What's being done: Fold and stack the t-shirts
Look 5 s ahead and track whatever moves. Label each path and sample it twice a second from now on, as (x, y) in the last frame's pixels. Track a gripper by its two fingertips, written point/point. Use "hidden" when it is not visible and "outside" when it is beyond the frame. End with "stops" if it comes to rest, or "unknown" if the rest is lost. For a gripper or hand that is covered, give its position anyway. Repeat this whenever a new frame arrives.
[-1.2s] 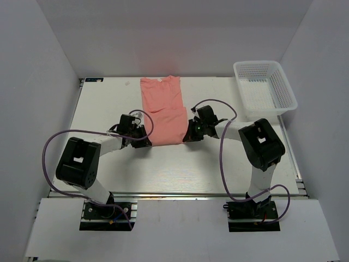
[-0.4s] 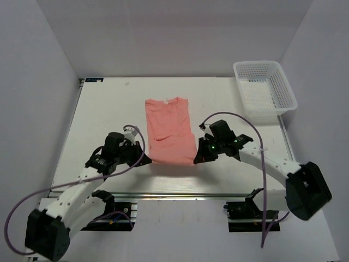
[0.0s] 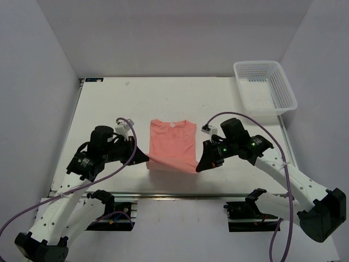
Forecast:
pink t-shirt: (173, 146) (171, 146) (170, 144) (171, 142) (172, 139) (172, 139) (172, 139) (172, 138) (150, 121) (114, 100) (105, 97)
robot's left gripper: (148, 158)/(148, 158) (144, 147)/(144, 147) (146, 129)/(146, 129) (151, 120)/(151, 120) (142, 113)/(158, 108) (145, 133)/(161, 130) (149, 134)/(160, 132) (157, 133)/(157, 133) (133, 113)/(133, 113) (94, 88)/(95, 88) (80, 88)/(96, 87)
robot's right gripper: (196, 169)/(196, 169) (192, 155)/(192, 155) (192, 138)/(192, 138) (193, 130)/(193, 130) (188, 110)/(200, 113) (186, 123)/(196, 125) (182, 122)/(192, 126) (182, 117)/(189, 120) (193, 120)/(203, 117) (203, 123)/(216, 122) (208, 121)/(222, 120)

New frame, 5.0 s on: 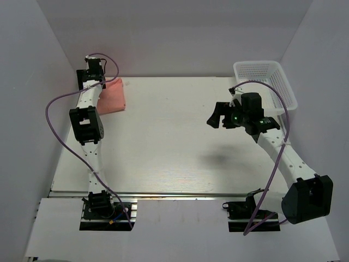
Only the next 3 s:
pink t-shirt: (105, 97) (104, 98) (104, 98) (101, 97) (98, 97) stops
robot's left gripper: (80, 88)/(96, 87) (85, 88)/(102, 85) (121, 89)/(136, 87) (122, 101)/(136, 98) (116, 102)/(131, 100) (118, 99)/(135, 97) (135, 124)/(153, 125)
robot's right gripper: (208, 121)/(222, 120) (210, 125)/(224, 124) (211, 130)/(226, 130) (211, 131)/(226, 131) (211, 132)/(226, 131) (211, 130)/(226, 130) (214, 142)/(228, 142)

